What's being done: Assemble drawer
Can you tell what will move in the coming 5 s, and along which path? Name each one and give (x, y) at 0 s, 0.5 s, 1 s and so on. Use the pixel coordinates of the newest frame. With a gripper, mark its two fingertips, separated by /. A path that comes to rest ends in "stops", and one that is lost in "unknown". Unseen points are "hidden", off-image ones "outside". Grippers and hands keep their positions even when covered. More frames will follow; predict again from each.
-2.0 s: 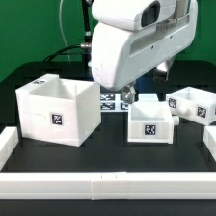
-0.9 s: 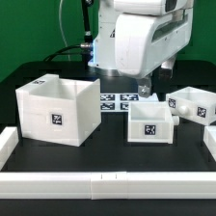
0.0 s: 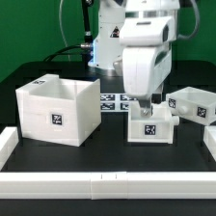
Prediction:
small white drawer with knob: (151, 122) (151, 122) (152, 120) (148, 114) (132, 94) (134, 95) (140, 102) stops
small white drawer with knob: (196, 105) (196, 105) (201, 106) (205, 106) stops
gripper: (148, 114)/(155, 103) (143, 123)/(152, 111) (145, 128)/(150, 121) (140, 111)/(141, 111) (124, 93)/(124, 93) (128, 94)/(128, 93) (132, 104)/(132, 104) (130, 106)/(134, 101) (120, 74)/(128, 68) (119, 73)/(129, 67) (109, 65)/(136, 61)

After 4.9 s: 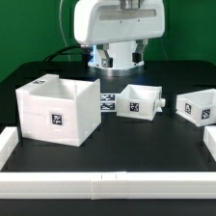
gripper: (110, 66)/(134, 62) (106, 65)/(137, 62) (94, 60)/(126, 62) (98, 60)/(124, 64) (102, 58)/(106, 65) (101, 61)/(109, 68) (95, 62)/(119, 66) (86, 64)/(120, 64) (86, 60)/(118, 58) (86, 73)/(102, 66) (81, 75)/(94, 70)

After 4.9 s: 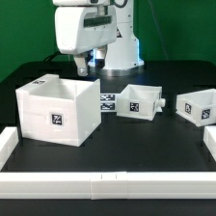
large white drawer housing: (59, 109) (59, 109) (59, 109) (59, 109) (59, 109) (60, 107) (62, 104) (65, 99) (73, 88) (76, 70) (73, 63)
gripper: (85, 73)/(98, 67) (74, 78)/(87, 75) (74, 83)/(88, 79) (81, 96)/(93, 89) (81, 104)/(93, 95) (85, 101)/(91, 98) (88, 100)/(88, 99) (90, 98)/(91, 98) (109, 87)/(110, 87) (104, 77)/(104, 77) (100, 72)/(101, 72)

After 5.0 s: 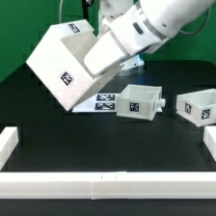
large white drawer housing: (73, 63) (78, 64) (78, 65) (74, 68) (72, 70) (78, 71) (84, 75) (81, 81) (74, 95) (69, 101) (66, 101)
small white drawer with knob: (140, 102) (140, 102) (140, 102) (122, 102) (102, 101) (99, 100) hidden hidden hidden hidden hidden
gripper: (100, 72)/(101, 72) (103, 82)/(103, 82) (102, 87)/(103, 86) (87, 95)/(88, 95) (88, 96)/(89, 96) (97, 97)/(98, 98) (100, 101)/(102, 102) (100, 101)/(102, 102) (89, 98)/(112, 105) (88, 97)/(113, 105) (83, 95)/(111, 104)

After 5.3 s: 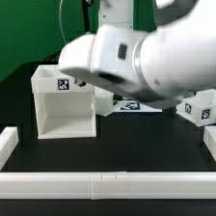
large white drawer housing: (64, 101) (64, 101) (64, 101) (64, 101) (64, 101) (64, 101) (64, 101) (65, 101) (65, 103) (82, 114) (97, 124)
gripper: (82, 85)/(114, 96) (68, 52)/(103, 63) (73, 55)/(109, 64) (52, 53)/(89, 55) (42, 55)/(78, 57) (18, 73)/(53, 71) (21, 82)/(48, 82) (32, 82)/(37, 82) (34, 82)/(36, 82) (54, 86)/(56, 86) (83, 92)/(84, 92)

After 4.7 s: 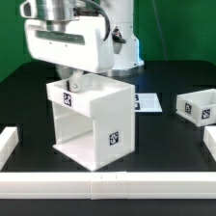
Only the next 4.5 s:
large white drawer housing: (92, 120) (100, 126) (133, 131) (147, 133) (161, 133) (179, 134) (191, 134) (196, 134) stops
gripper: (71, 89)/(72, 90) (84, 92)/(84, 92) (117, 94)/(117, 95) (135, 97)/(135, 97) (144, 97)/(144, 98) (168, 97)/(169, 98) (185, 97)/(185, 98) (182, 94)/(188, 100) (173, 53)/(185, 57) (173, 55)/(185, 60)

